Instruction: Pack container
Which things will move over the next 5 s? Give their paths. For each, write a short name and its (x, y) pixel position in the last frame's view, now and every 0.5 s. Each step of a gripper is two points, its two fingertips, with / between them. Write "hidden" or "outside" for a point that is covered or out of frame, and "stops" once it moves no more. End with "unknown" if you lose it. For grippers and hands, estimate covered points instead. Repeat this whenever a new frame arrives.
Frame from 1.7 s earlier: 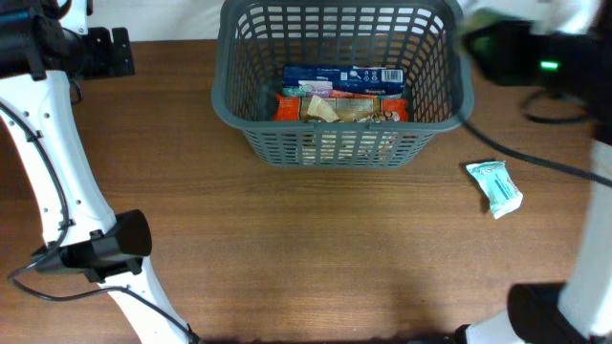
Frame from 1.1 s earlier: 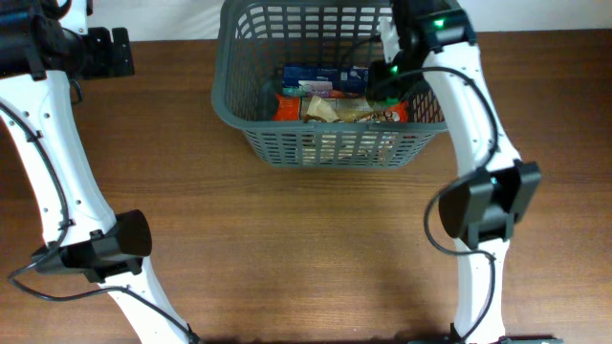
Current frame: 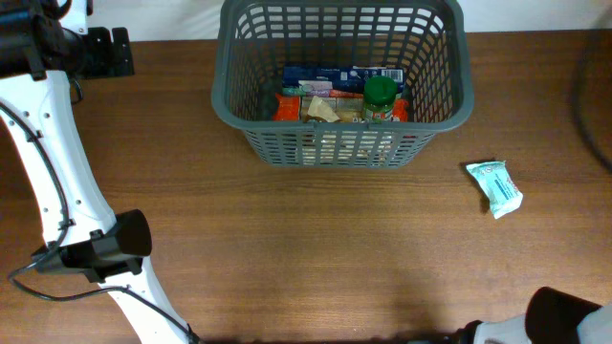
teal wipes packet: (494, 188) (494, 188) (494, 188) (495, 188) (496, 189) (498, 190) (508, 173) (539, 106) (560, 43) (425, 43) (343, 70)
robot's right gripper: outside (573, 126)/outside (530, 138)/(566, 146) (488, 166)/(523, 166) (493, 176)/(524, 174) (484, 192)/(514, 192) (492, 197)/(501, 198) (497, 166)/(504, 167) (551, 42)/(561, 42) (397, 39)/(402, 35) (336, 89)/(340, 85)

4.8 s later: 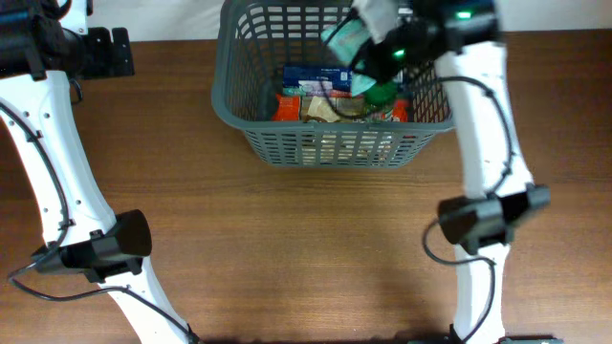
teal wipes packet: (352, 54) (332, 88) (337, 76) (344, 91) (345, 106) (346, 74) (355, 107) (359, 130) stops
robot's right gripper: (350, 68)/(354, 64) (334, 95)/(337, 92) (333, 84)/(338, 83) (344, 93)/(349, 93) (333, 102)/(356, 101) (337, 80)/(359, 76) (346, 49)/(372, 42) (390, 43)/(426, 32) outside (585, 45)/outside (586, 56)/outside

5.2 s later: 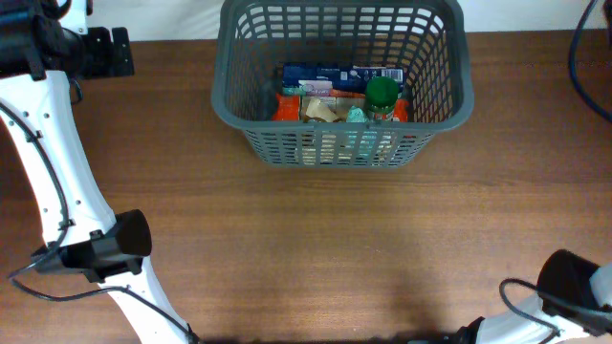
robot's left gripper: (71, 67)/(130, 59) (71, 67)/(130, 59) (71, 67)/(130, 59) (71, 67)/(130, 59) (71, 67)/(130, 59) (71, 67)/(130, 59) (130, 88)/(190, 90) (80, 99)/(161, 103) (120, 189)/(187, 190) (147, 210)/(204, 211) (162, 222)/(215, 223)
robot's right gripper: (610, 2)/outside (530, 62)/(609, 44) (438, 214)/(495, 190) (420, 236)/(468, 220) (415, 241)/(460, 227) stops

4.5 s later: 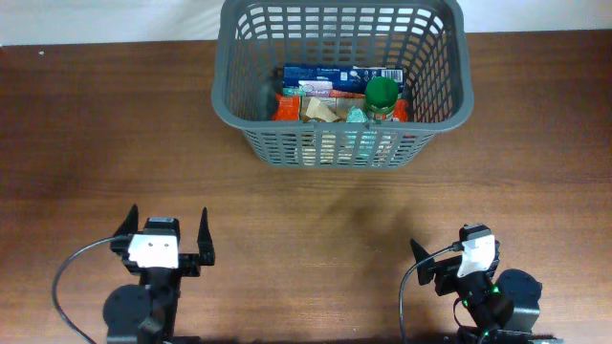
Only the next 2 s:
robot's left gripper: (145, 209)/(204, 210) (162, 221)/(214, 222) stops

